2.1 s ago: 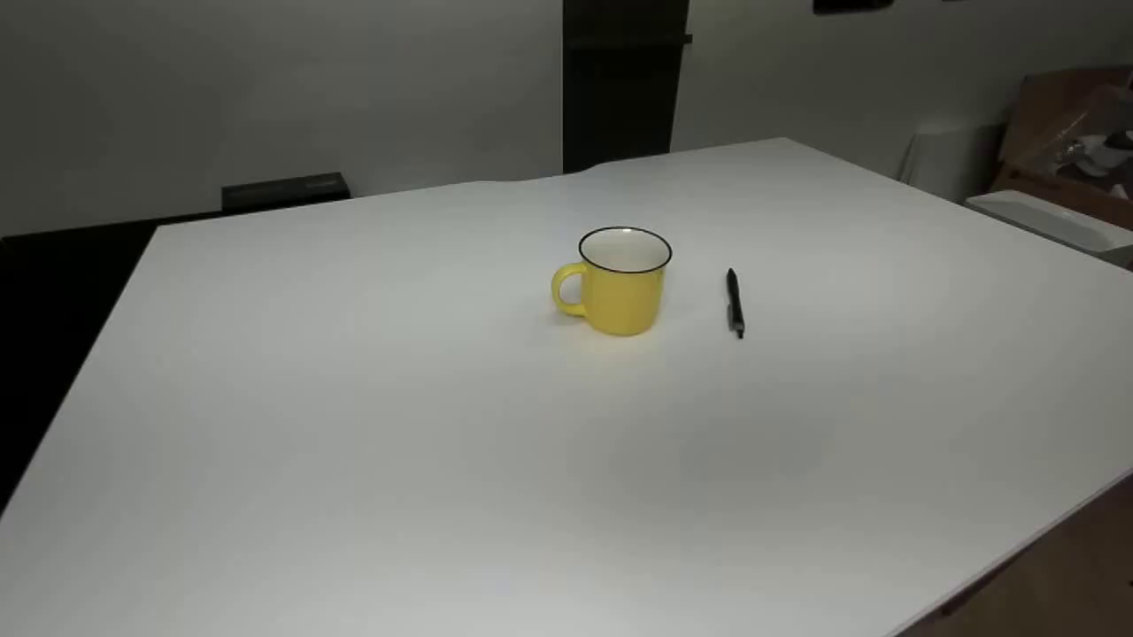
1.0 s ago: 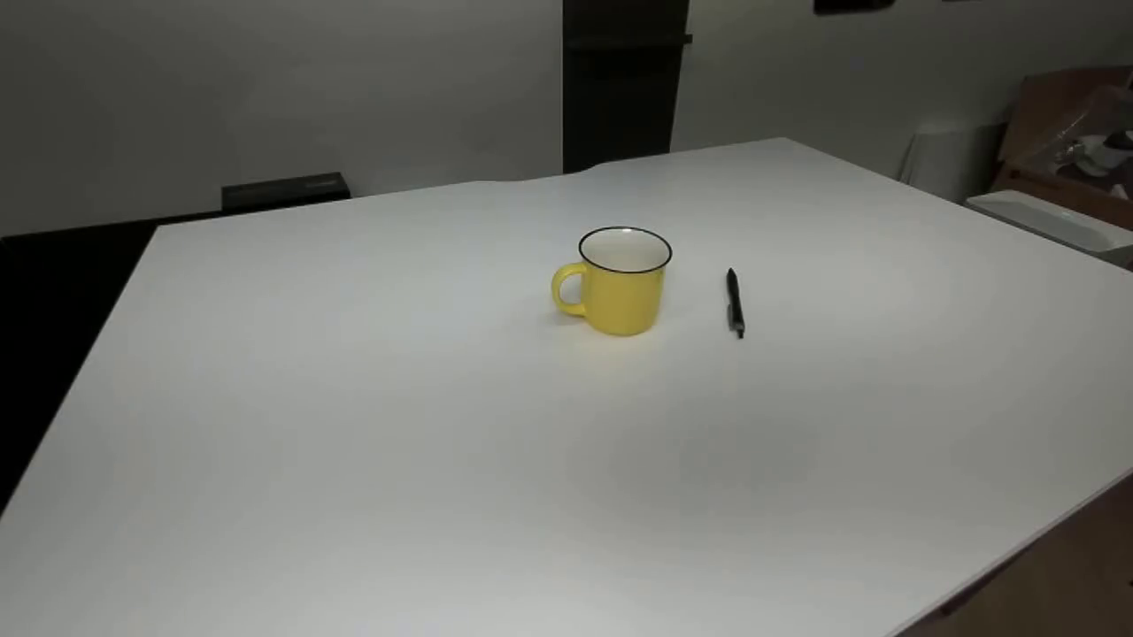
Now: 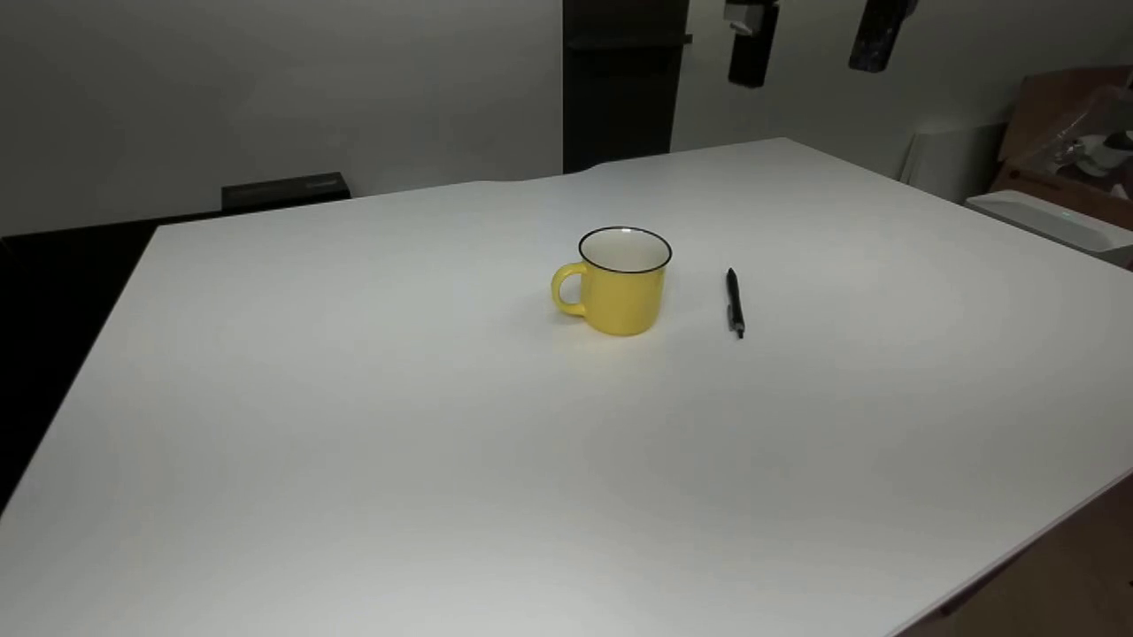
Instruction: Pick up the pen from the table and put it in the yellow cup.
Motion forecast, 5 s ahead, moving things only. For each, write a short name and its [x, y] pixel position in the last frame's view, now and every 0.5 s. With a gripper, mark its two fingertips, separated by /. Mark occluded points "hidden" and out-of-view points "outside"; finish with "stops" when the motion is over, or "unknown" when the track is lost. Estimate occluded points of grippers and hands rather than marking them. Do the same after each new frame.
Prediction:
gripper: [861, 66]/[751, 79] [812, 120]/[719, 133] [781, 112]/[688, 113] [794, 167]/[710, 155] [821, 210]/[738, 204] [810, 238]/[727, 230] [800, 280]/[720, 270] [776, 297]/[712, 286] [752, 296]/[728, 291] [739, 289]/[738, 289] [751, 292]/[730, 287]

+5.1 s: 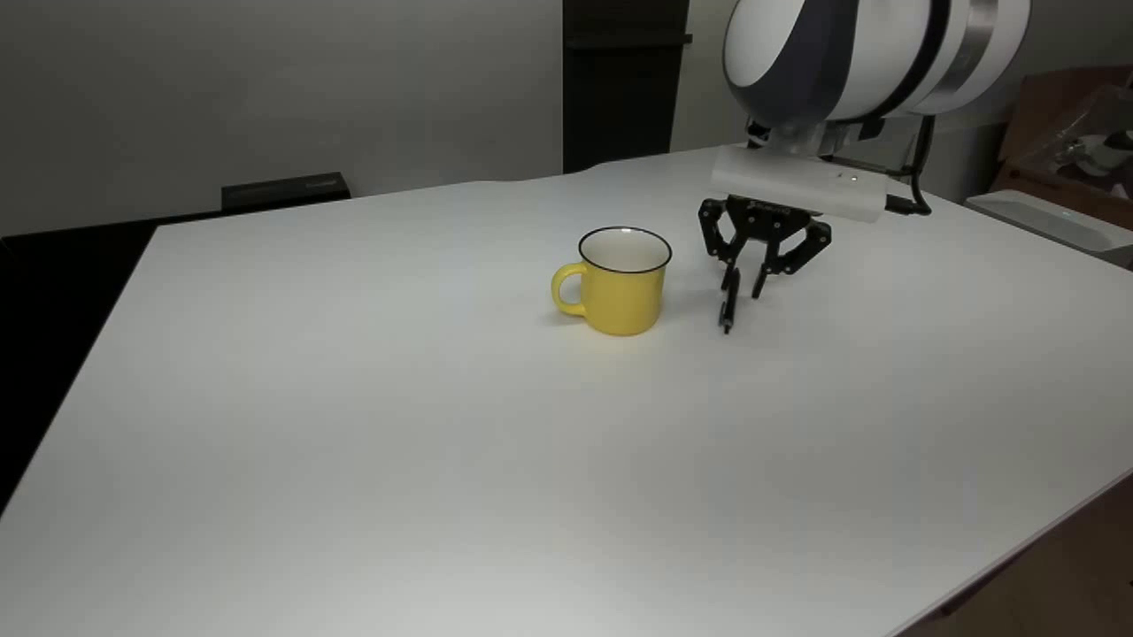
black pen: [729, 301] [729, 301] [729, 301] [740, 302] [740, 299] [729, 283] [712, 244] [695, 206] [698, 195] [676, 175] [640, 154]
gripper: [754, 292]/[728, 286] [778, 295]/[714, 279] [786, 302]/[717, 285] [768, 300]/[736, 293] [753, 297]/[743, 295] [730, 272]/[718, 273] [685, 198]/[672, 201] [678, 185]/[664, 188] [688, 208]/[674, 210] [671, 197]/[657, 199] [629, 177]/[614, 177]

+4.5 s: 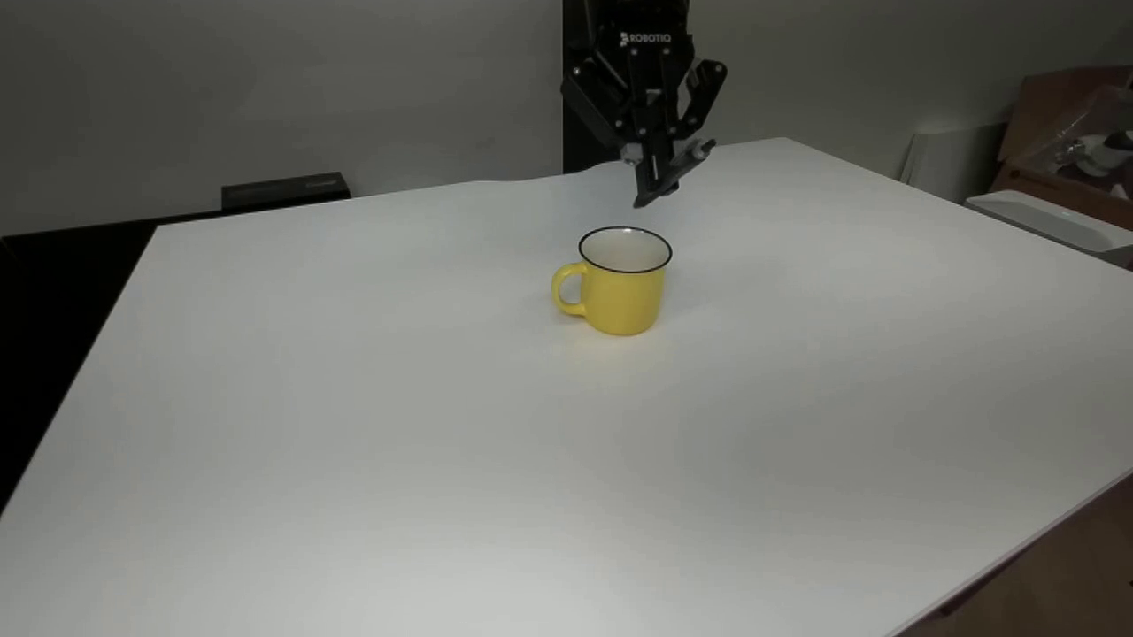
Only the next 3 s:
black pen: [674, 173] [638, 153] [632, 152] [638, 169] [639, 188] [639, 205] [635, 207]
gripper: [667, 195]/[653, 197] [628, 176]/[614, 176] [629, 177]/[616, 176] [641, 197]/[628, 196] [648, 214]/[635, 213] [642, 235]/[629, 233] [637, 236]/[618, 234]

